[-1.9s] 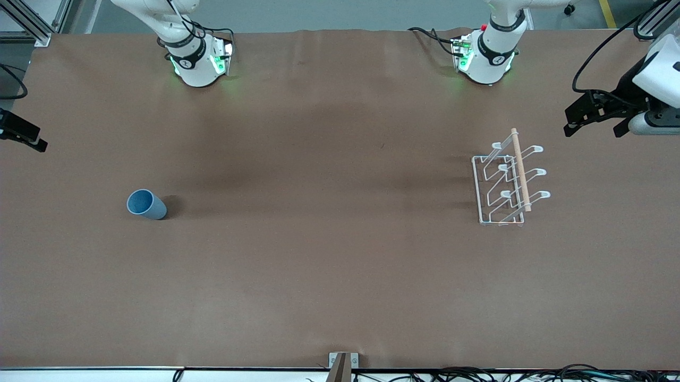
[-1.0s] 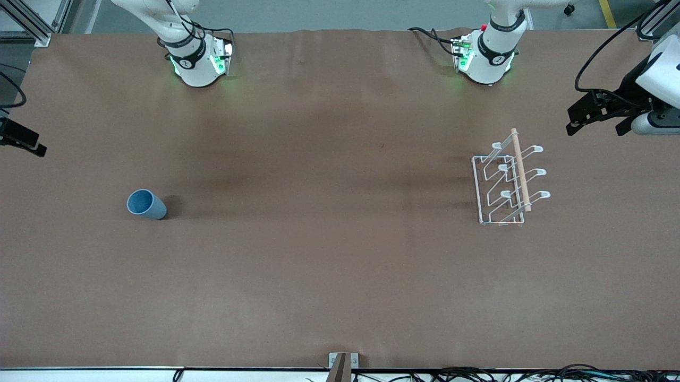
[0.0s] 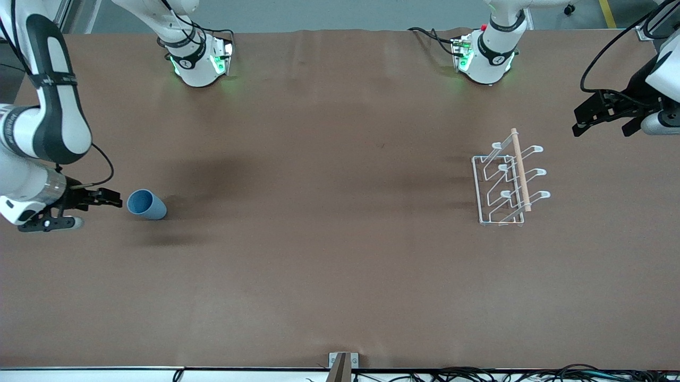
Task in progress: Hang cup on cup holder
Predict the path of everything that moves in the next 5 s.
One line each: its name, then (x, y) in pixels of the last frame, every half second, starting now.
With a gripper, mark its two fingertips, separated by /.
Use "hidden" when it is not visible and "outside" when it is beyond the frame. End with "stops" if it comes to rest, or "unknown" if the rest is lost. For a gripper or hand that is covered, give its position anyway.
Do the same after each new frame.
blue cup: (147, 205) (147, 205) (147, 205) (147, 206) (150, 207) (157, 203) (240, 171) (304, 142) (344, 131) (351, 131) (355, 131)
robot's left gripper: (576, 133)/(622, 133) (576, 133)/(622, 133) (576, 133)/(622, 133) (575, 133)/(621, 133) (574, 133)/(620, 133) (572, 133)/(618, 134) (571, 133)/(616, 134) (570, 133)/(616, 133) (529, 126)/(576, 135) (472, 119)/(507, 147) (409, 105)/(425, 143)
robot's right gripper: (87, 207)/(118, 203) (111, 208)/(139, 204) (122, 210)/(141, 208) (133, 209)/(140, 208) (131, 210)/(132, 210) (144, 206)/(145, 206) (230, 177)/(231, 177) (301, 141)/(301, 141) (342, 131)/(342, 131) (347, 133)/(347, 133) (350, 132)/(350, 132)

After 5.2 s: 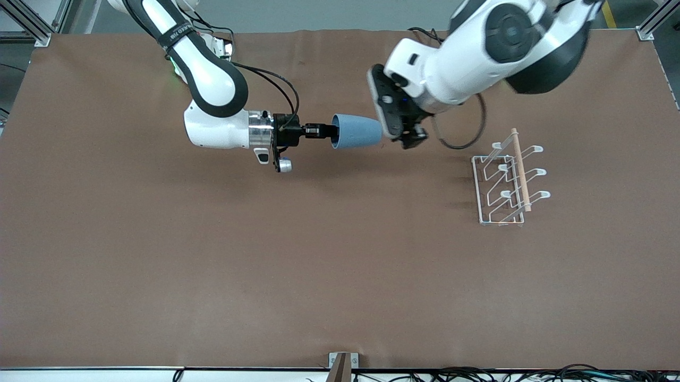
blue cup: (356, 131) (356, 131) (356, 131) (356, 131) (356, 131) (356, 131) (375, 135) (407, 143) (439, 151) (466, 161) (492, 173)
robot's left gripper: (383, 100)/(394, 138) (357, 100)/(362, 137) (351, 113)/(356, 149) (350, 115)/(354, 150) (357, 119)/(360, 148) (357, 121)/(360, 148) (361, 125)/(363, 152) (389, 142)/(391, 168) (442, 150)/(442, 176) (484, 150)/(483, 176) (512, 158)/(510, 184)
robot's right gripper: (350, 132)/(350, 132) (350, 132)/(350, 132) (352, 131)/(352, 131) (352, 131)/(352, 131) (352, 131)/(352, 131) (352, 131)/(352, 131) (350, 132)/(354, 131) (324, 147)/(334, 146) (253, 175)/(275, 172) (157, 194)/(187, 195) (67, 176)/(106, 182)

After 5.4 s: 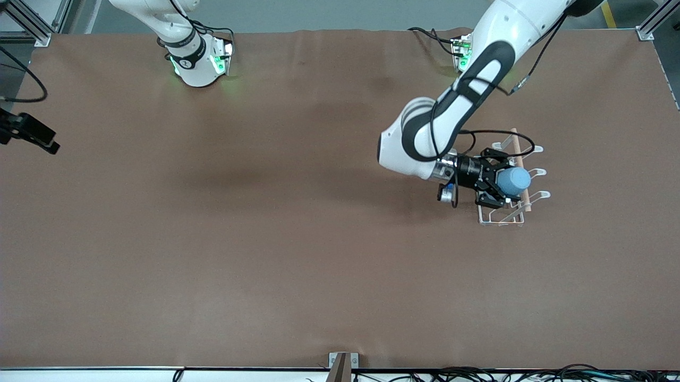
blue cup: (511, 181) (514, 193) (510, 192) (508, 190) (498, 199) stops
robot's left gripper: (523, 173)/(521, 198) (531, 186)/(529, 210) (526, 182)/(524, 206) (524, 176)/(524, 202) (525, 170)/(529, 200) (524, 170)/(543, 196) (522, 174)/(563, 186) (536, 168)/(583, 175) (565, 141)/(615, 146) (583, 124)/(636, 128) (590, 121)/(640, 123)
robot's right gripper: (11, 141)/(55, 151) outside/(42, 148) (1, 142)/(46, 152) (14, 141)/(57, 149) (14, 139)/(57, 147) (14, 137)/(56, 145) (14, 137)/(57, 145) (14, 137)/(57, 145) (2, 137)/(46, 144) stops

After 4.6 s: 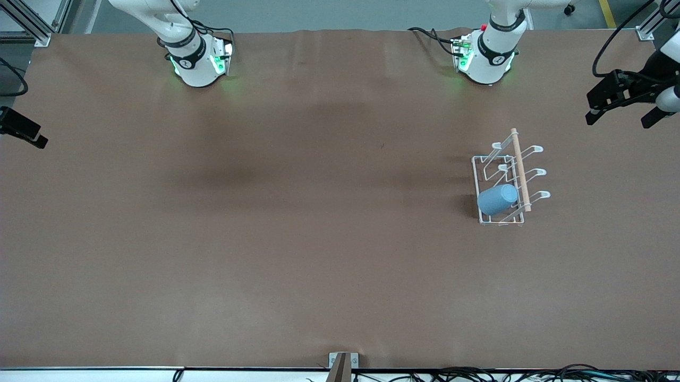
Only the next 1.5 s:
robot's left gripper: (590, 122)/(641, 125) (589, 123)/(639, 126) (583, 128)/(631, 130) (584, 133)/(631, 135)

